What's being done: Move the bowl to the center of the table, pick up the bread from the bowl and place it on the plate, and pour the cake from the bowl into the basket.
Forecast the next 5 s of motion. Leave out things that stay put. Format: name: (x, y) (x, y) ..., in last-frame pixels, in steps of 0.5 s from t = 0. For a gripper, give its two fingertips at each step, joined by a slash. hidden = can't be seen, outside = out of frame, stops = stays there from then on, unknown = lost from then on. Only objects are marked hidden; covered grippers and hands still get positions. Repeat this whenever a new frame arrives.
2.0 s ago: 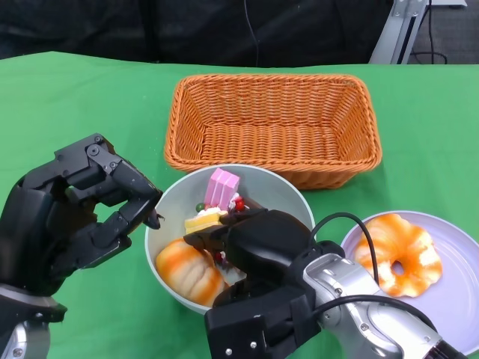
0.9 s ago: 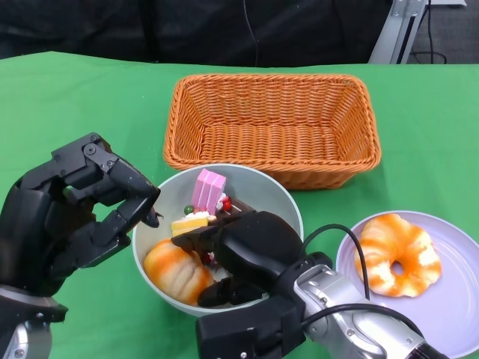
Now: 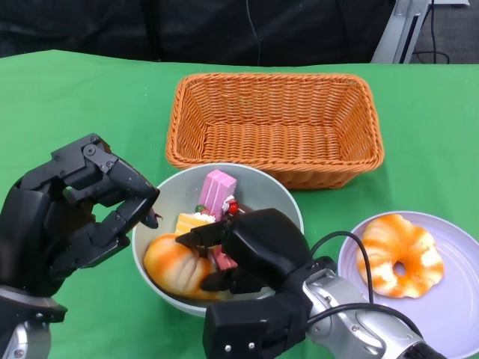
orange striped croissant bread: (183, 267) (183, 253) (180, 239) (187, 264) (190, 274) stops
salmon-pink cake slice: (225, 253) (225, 242) (225, 232) (226, 245) (226, 251) stops
right black robot gripper: (201, 286)/(176, 239) (204, 269)/(183, 229) (207, 251)/(189, 221) (219, 243)/(208, 205) (220, 234)/(207, 201) (215, 231)/(194, 208) (217, 263)/(198, 236) (218, 273)/(201, 250) (221, 277)/(204, 256) (225, 286)/(208, 264) (226, 289)/(210, 267)

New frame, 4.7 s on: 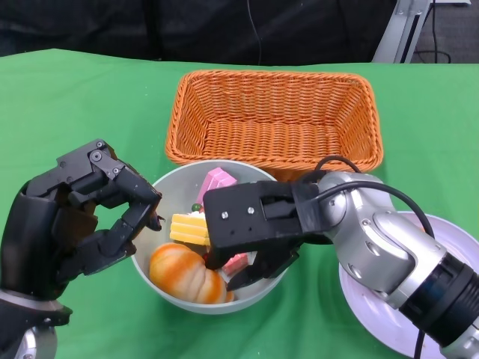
pale grey-green bowl: (213, 236) (213, 236) (213, 237) (213, 239) (213, 239) (213, 239) (211, 240) (204, 243) (196, 241) (192, 238) (192, 236)
orange striped croissant bread: (190, 274) (190, 274) (189, 275) (184, 275) (181, 274) (181, 274) (180, 276) (171, 274) (163, 271) (165, 258) (180, 235)
yellow cake slice: (194, 227) (194, 227) (194, 228) (194, 229) (195, 229) (195, 229) (193, 229) (187, 228) (179, 225) (174, 222) (174, 222)
purple-pink cake slice: (216, 191) (216, 191) (216, 191) (221, 193) (223, 194) (223, 194) (220, 195) (215, 196) (204, 193) (198, 189) (200, 187)
salmon-pink cake slice: (229, 253) (229, 253) (229, 253) (228, 253) (226, 254) (225, 259) hidden (211, 258) (207, 257) (204, 256) hidden
chocolate cake slice: hidden hidden hidden hidden hidden hidden (245, 225) (242, 227) (233, 225) (228, 223) hidden
right black robot gripper: (228, 288)/(210, 266) (225, 290)/(210, 267) (224, 291)/(209, 266) (215, 289)/(200, 261) (208, 292)/(196, 258) (209, 301)/(196, 261) (206, 304)/(193, 259) (195, 299)/(184, 253) (186, 293)/(173, 247) (188, 279)/(174, 235) (206, 255)/(194, 211)

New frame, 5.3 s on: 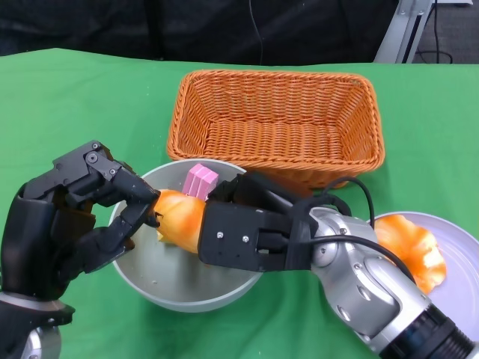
orange striped croissant bread: (189, 223) (194, 206) (219, 178) (268, 166) (336, 161) (388, 188) (430, 228) (455, 261) (455, 286) (444, 297) (440, 294)
yellow cake slice: (174, 226) (170, 229) (160, 237) stops
purple-pink cake slice: (200, 187) (199, 195) (187, 222) stops
left black robot gripper: (151, 199)/(159, 194) (146, 199)/(154, 193) (143, 194)/(150, 188) (142, 194)/(149, 189) (141, 196)/(149, 191) (140, 199)/(147, 193) (135, 200)/(143, 195) (132, 200)/(138, 195) stops
right black robot gripper: (217, 243)/(208, 197) (225, 231)/(221, 185) (242, 218)/(250, 166) (289, 211)/(302, 158) (356, 212)/(372, 155) (408, 237)/(419, 184) (453, 270)/(453, 219) (476, 297)/(470, 246) (478, 320)/(467, 269) (476, 329)/(451, 280) (471, 333)/(449, 279)

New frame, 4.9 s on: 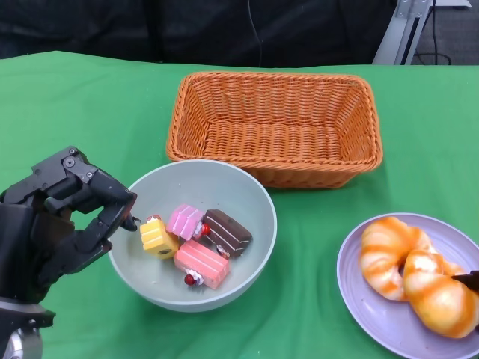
orange striped croissant bread: (445, 295) (421, 292) stops
orange ring-shaped bread: (400, 259) (373, 263) stops
lavender plate: (420, 288) (397, 286) stops
left black robot gripper: (129, 200)/(136, 195) (129, 200)/(136, 195) (129, 200)/(136, 195) (130, 201)/(137, 197) (132, 206)/(140, 201) (131, 217)/(144, 209) (132, 241)/(151, 218) (133, 265)/(158, 227) (110, 348)/(169, 289) (130, 357)/(177, 331) (132, 335)/(175, 296)
right black robot gripper: (475, 328)/(452, 277) (453, 350)/(436, 283) (450, 342)/(435, 276) (442, 316)/(433, 249) (431, 258)/(429, 191) (408, 232)/(399, 168) (372, 228)/(366, 189) (336, 224)/(332, 209) (340, 216)/(336, 203) (340, 214)/(338, 200) (334, 218)/(332, 205)

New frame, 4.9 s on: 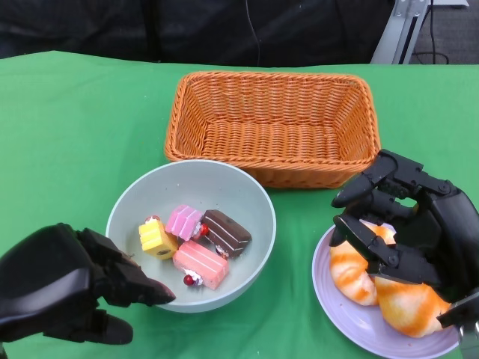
pale grey-green bowl: (192, 236) (192, 236) (192, 236) (191, 235) (194, 233) (203, 235) (209, 233) (212, 227) (205, 220) (199, 217) (203, 151)
yellow cake slice: (160, 237) (160, 237) (160, 237) (160, 237) (158, 237) (164, 233) (170, 229) (175, 222) (171, 220) (162, 217) (165, 160)
purple-pink cake slice: (187, 222) (187, 222) (187, 222) (189, 222) (191, 222) (200, 223) (206, 220) (210, 214) (204, 209) (201, 207) (204, 147)
salmon-pink cake slice: (201, 265) (201, 265) (201, 265) (205, 264) (208, 263) (213, 265) (218, 262) (222, 254) (221, 247) (217, 248) (223, 185)
chocolate cake slice: (228, 233) (228, 233) (228, 233) (231, 233) (233, 232) (241, 236) (246, 235) (249, 227) (245, 217) (247, 218) (251, 152)
left black robot gripper: (132, 334)/(175, 298) (130, 335)/(176, 289) (135, 340)/(184, 291) (140, 336)/(186, 290) (150, 334)/(193, 291) (160, 327)/(199, 288) (170, 315)/(201, 283) (179, 304)/(202, 283) (186, 302)/(201, 286) (172, 301)/(185, 282) (186, 244)/(196, 211)
right black robot gripper: (335, 218)/(332, 204) (333, 220)/(331, 207) (332, 221)/(328, 209) (331, 224)/(327, 212) (330, 228)/(326, 216) (329, 229)/(325, 217) (329, 231)/(323, 219) (327, 232)/(321, 221) (326, 235)/(320, 223) (326, 236)/(317, 222) (313, 256)/(303, 246)

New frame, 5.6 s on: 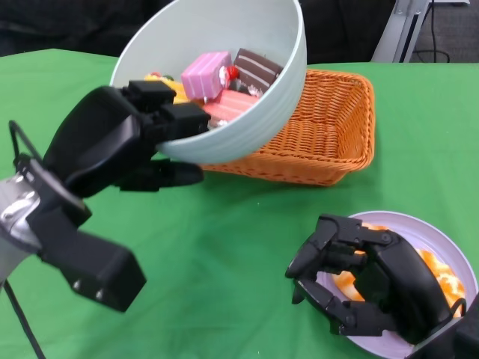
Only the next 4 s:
pale grey-green bowl: (209, 73) (235, 36) (276, 29) (303, 25) (319, 19) (323, 19) (316, 15) (302, 9) (288, 4)
yellow cake slice: (168, 92) (176, 66) hidden hidden hidden (251, 138) stops
purple-pink cake slice: (207, 76) (234, 45) (263, 43) hidden hidden (222, 127) stops
salmon-pink cake slice: (231, 109) (240, 77) hidden hidden hidden (284, 137) (284, 138) stops
chocolate cake slice: (257, 73) (274, 41) (296, 37) hidden hidden (263, 114) stops
left black robot gripper: (203, 174)/(209, 126) (234, 131)/(239, 70) (281, 111)/(282, 36) (319, 79)/(304, 11) (337, 33)/(302, 0) (313, 9)/(268, 0) (295, 0)/(249, 0) (281, 0)/(241, 0) (268, 0)/(232, 0)
right black robot gripper: (296, 280)/(286, 275) (286, 292)/(278, 287) (278, 300)/(271, 295) (275, 305)/(268, 300) (271, 310)/(265, 304) (268, 314)/(262, 308) stops

